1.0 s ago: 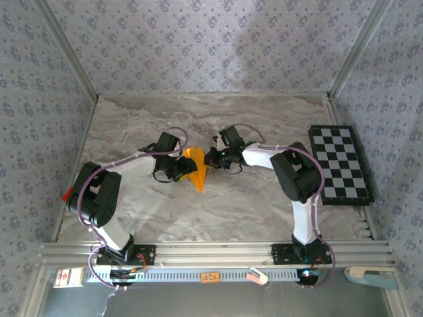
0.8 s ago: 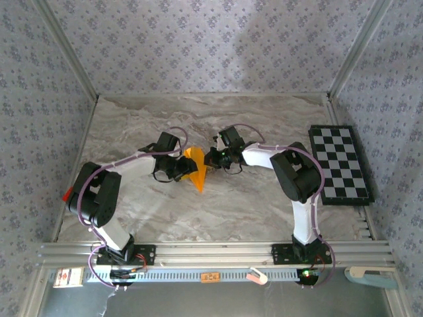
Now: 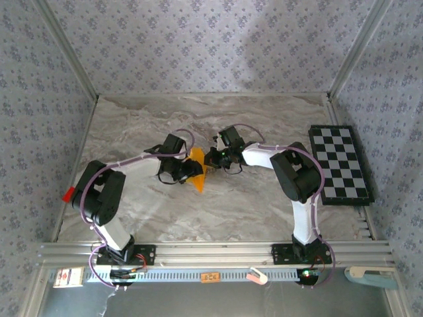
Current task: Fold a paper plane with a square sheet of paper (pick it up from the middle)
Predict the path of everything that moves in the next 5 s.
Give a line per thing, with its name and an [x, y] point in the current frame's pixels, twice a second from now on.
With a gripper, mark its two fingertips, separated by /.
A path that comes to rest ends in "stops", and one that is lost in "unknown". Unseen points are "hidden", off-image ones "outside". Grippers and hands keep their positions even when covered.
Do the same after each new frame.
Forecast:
orange paper plane: [196, 168] [196, 168] [196, 167] [196, 166] [197, 156] [198, 142] [199, 137] [199, 136] [200, 136] stops
robot's left gripper: [194, 178]/[202, 174] [194, 175]/[200, 172] [194, 174]/[198, 172] [195, 175]/[198, 174] [194, 162]/[194, 162] [196, 144]/[196, 144] [195, 141]/[198, 141] [195, 143]/[199, 143] [196, 144]/[199, 144] [195, 142]/[201, 142] [195, 140]/[203, 140]
robot's right gripper: [205, 163]/[205, 163] [204, 163]/[204, 163] [202, 162]/[203, 163] [201, 162]/[204, 163] [219, 150]/[229, 154] [236, 149]/[249, 153] [233, 152]/[246, 155] stops

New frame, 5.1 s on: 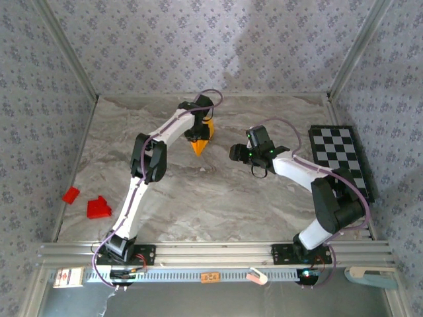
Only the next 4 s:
robot's left gripper: [195, 140]/[203, 140] [193, 134]/[204, 133] [166, 118]/[189, 116] [108, 147]/[132, 139] [96, 163]/[119, 152] [115, 157]/[138, 153] [120, 154]/[142, 152] stops
robot's right gripper: [233, 153]/[246, 156] [233, 153]/[246, 155] [245, 134]/[266, 137] [282, 134]/[307, 141] [302, 155]/[324, 165] [287, 151]/[310, 154] [285, 150]/[308, 152] stops

